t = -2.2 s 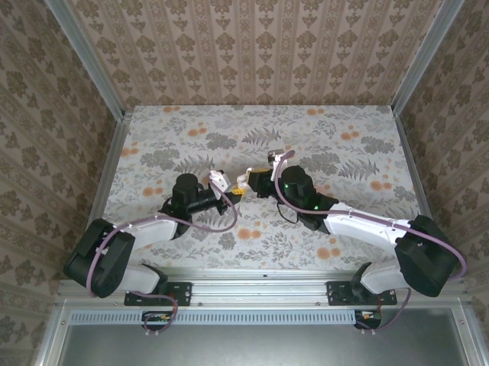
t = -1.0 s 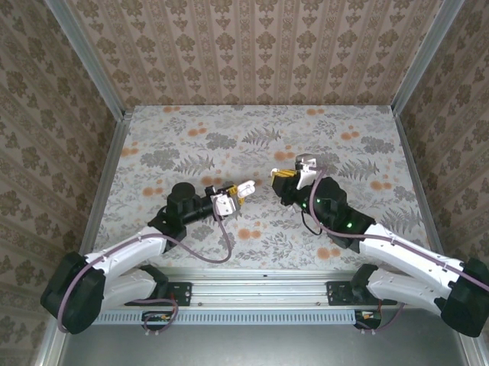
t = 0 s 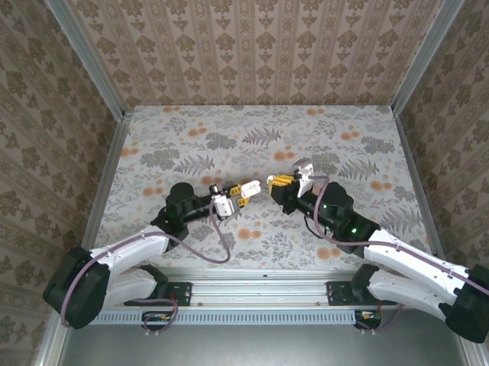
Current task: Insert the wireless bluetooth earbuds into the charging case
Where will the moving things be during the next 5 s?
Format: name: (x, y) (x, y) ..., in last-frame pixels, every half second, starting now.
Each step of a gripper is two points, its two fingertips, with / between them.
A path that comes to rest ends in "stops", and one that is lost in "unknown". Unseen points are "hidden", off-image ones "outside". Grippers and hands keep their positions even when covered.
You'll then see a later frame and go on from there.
white charging case: (251, 189) (251, 185) (251, 182) (251, 181) stops
white earbud: (270, 179) (257, 184) (249, 185) stops
robot's left gripper: (247, 191)/(248, 196) (249, 188)/(250, 193) (249, 186)/(251, 191) (250, 185)/(252, 190) (250, 185)/(252, 189) (250, 183)/(252, 188) (250, 183)/(252, 188) (250, 183)/(252, 188) (251, 183)/(253, 188) (251, 181)/(253, 186) (249, 179)/(251, 184)
robot's right gripper: (270, 182)/(273, 179) (257, 190)/(259, 187) (249, 188)/(252, 185) (249, 188)/(251, 185) (249, 187)/(252, 184) (250, 186)/(252, 183) (249, 187)/(252, 184) (249, 187)/(253, 182) (250, 187)/(257, 181) (255, 186)/(263, 178) (263, 188)/(275, 178)

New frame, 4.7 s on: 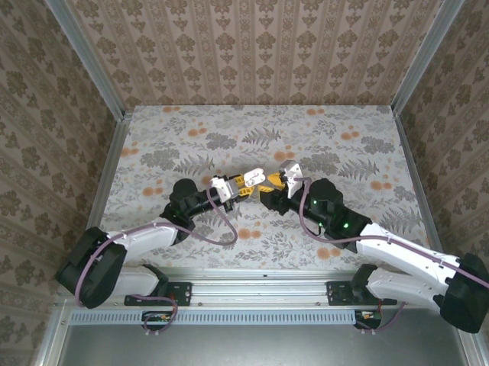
white charging case: (254, 178) (251, 178) (249, 181) (248, 185) (248, 186) (248, 187) (249, 187) (249, 188) (248, 190) (248, 192) (244, 194)
white earbud: (251, 182) (248, 182) (246, 186) (244, 189) (245, 190) (245, 191) (245, 191) (245, 191) (245, 193) (245, 196) (242, 197)
robot's left gripper: (251, 181)/(253, 186) (249, 182)/(251, 186) (250, 185)/(251, 190) (246, 190)/(247, 194) (246, 192)/(248, 196) (247, 193)/(248, 197) (248, 193)/(249, 197) (248, 193)/(249, 197) (247, 192)/(249, 196) (248, 197)/(250, 200) (242, 199)/(245, 202)
robot's right gripper: (259, 186)/(269, 177) (264, 183)/(278, 175) (259, 191)/(275, 182) (263, 188)/(276, 181) (258, 192)/(273, 189) (253, 194)/(268, 190) (250, 192)/(265, 188) (248, 193)/(264, 190) (261, 191)/(275, 189) (288, 204)/(303, 205) (292, 206)/(304, 200)

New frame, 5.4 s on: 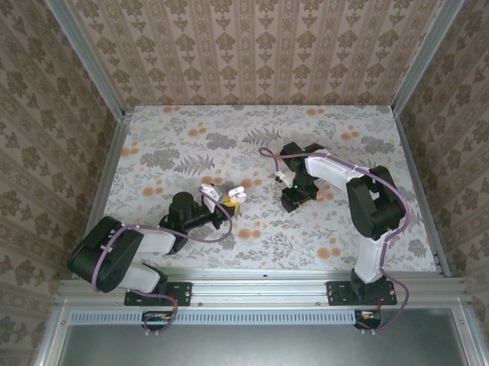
white charging case: (237, 194) (234, 195) (232, 196) (231, 195) (233, 197) (238, 200) (248, 199) (255, 192) (256, 189) (256, 187) (256, 185)
white earbud: (235, 198) (232, 199) (230, 199) (229, 199) (230, 201) (236, 203) (245, 203) (252, 195) (253, 193) (253, 190) (253, 189)
white earbud: hidden hidden hidden hidden hidden hidden hidden (274, 181) (269, 181) (264, 183) (260, 184)
robot's left gripper: (235, 200)/(237, 203) (231, 201)/(234, 204) (230, 201)/(233, 204) (229, 201)/(231, 204) (228, 202)/(231, 205) (233, 204)/(235, 207) (247, 205)/(249, 209) (253, 195)/(255, 199) (254, 194)/(256, 198) stops
robot's right gripper: (291, 210)/(301, 203) (286, 209)/(296, 203) (286, 211)/(295, 205) (288, 211)/(295, 206) (289, 210)/(294, 206) (284, 206)/(290, 204) (276, 190)/(281, 188) (273, 184)/(278, 182) (266, 183)/(272, 180) (263, 185)/(268, 182) (260, 185)/(266, 183)

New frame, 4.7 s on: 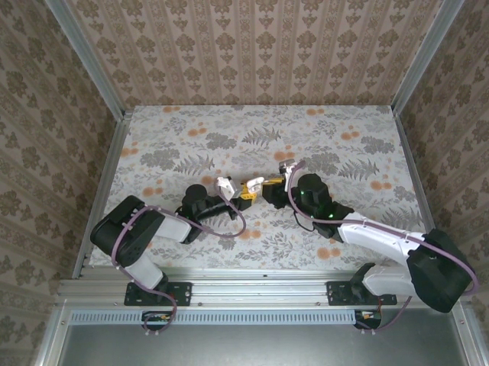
white charging case: (256, 185) (256, 185) (256, 185) (256, 183) (255, 182) (254, 182) (257, 187) (260, 192) (262, 196) stops
white earbud: (253, 189) (253, 188) (253, 189) (252, 187) (251, 186) (251, 186) (254, 191) (256, 195) (257, 199) stops
white earbud: (262, 184) (260, 184) (260, 184) (259, 183) (258, 183) (258, 183) (261, 188) (264, 194) (265, 199) stops
robot's left gripper: (254, 191)/(256, 194) (254, 190)/(256, 194) (255, 191)/(257, 195) (254, 189)/(256, 193) (253, 188)/(255, 191) (252, 187)/(254, 190) (255, 191)/(257, 195) (258, 194)/(259, 199) (258, 200)/(258, 205) stops
robot's right gripper: (262, 185)/(267, 182) (260, 184)/(265, 182) (260, 183)/(266, 181) (259, 181)/(265, 179) (256, 183)/(264, 179) (255, 180)/(266, 175) (271, 180)/(281, 174) (281, 204)/(293, 187) (276, 219)/(285, 196) (269, 218)/(274, 197) (264, 215)/(268, 196)

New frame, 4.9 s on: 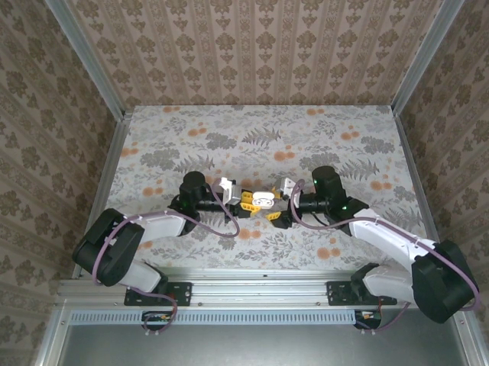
robot's left gripper: (260, 203)/(260, 208) (260, 203)/(260, 207) (260, 202)/(260, 207) (260, 201)/(260, 205) (261, 202)/(261, 206) (261, 202)/(261, 206) (260, 201)/(260, 206) (259, 193)/(261, 206) (240, 181)/(250, 193) (210, 190)/(226, 191) (197, 201)/(214, 198)
robot's right gripper: (265, 216)/(269, 196) (263, 214)/(266, 195) (264, 212)/(266, 192) (267, 214)/(269, 195) (270, 212)/(272, 194) (266, 207)/(267, 196) (266, 204)/(267, 199) (270, 203)/(271, 198) (271, 191)/(273, 187) (266, 195)/(269, 195) (271, 198)/(275, 199)

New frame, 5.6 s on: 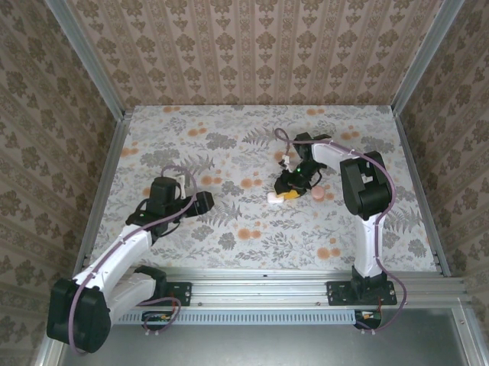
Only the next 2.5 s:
robot's left gripper: (193, 203)/(211, 198) (187, 205)/(206, 200) (162, 177)/(188, 172) (141, 184)/(169, 181) (146, 182)/(173, 180) (144, 176)/(170, 174)
robot's right gripper: (277, 196)/(285, 198) (280, 195)/(289, 196) (299, 171)/(324, 171) (325, 175)/(352, 174) (324, 175)/(350, 174) (328, 168)/(354, 168)

